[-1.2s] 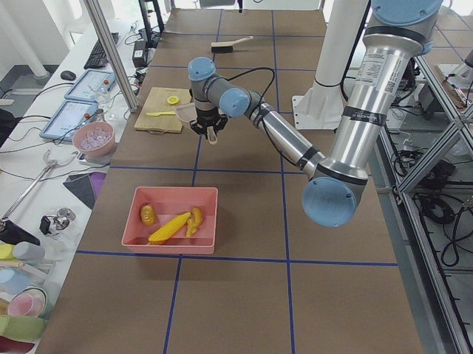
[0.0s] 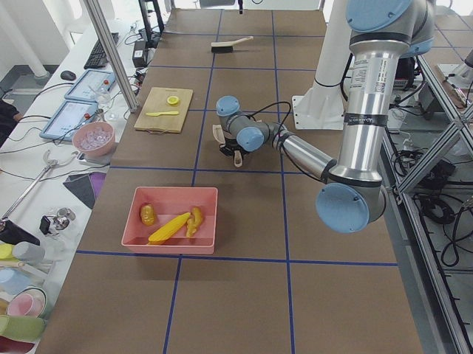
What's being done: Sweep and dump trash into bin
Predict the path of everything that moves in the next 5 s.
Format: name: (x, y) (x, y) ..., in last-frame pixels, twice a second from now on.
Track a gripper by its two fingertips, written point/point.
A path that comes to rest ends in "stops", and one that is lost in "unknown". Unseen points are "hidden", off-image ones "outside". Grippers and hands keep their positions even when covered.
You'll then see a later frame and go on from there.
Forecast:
beige dustpan: (234, 139) (239, 140) (245, 142) (249, 143) (251, 141) (252, 144) stops
robot's left gripper: (238, 162)/(244, 162) (243, 163)/(250, 163) (249, 168)/(255, 167) (250, 166)/(257, 165) (251, 163)/(258, 163) (251, 162)/(263, 162) (247, 159)/(267, 159) (230, 154)/(249, 149) (209, 161)/(227, 151) (196, 180)/(209, 164) (205, 208)/(211, 185)

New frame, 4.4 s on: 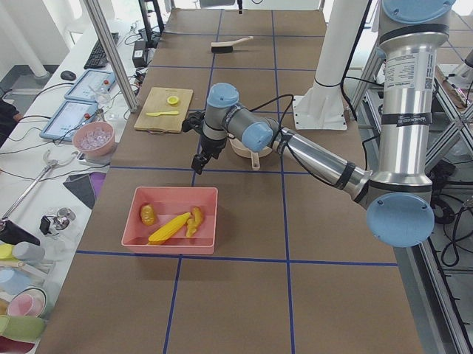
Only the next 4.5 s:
robot's left gripper: (198, 174)/(213, 160) (201, 197)/(209, 175) (222, 248)/(221, 221) (220, 266)/(217, 238) (208, 267)/(208, 239) (209, 257)/(210, 229) (213, 265)/(214, 237) (216, 269)/(216, 241) stops

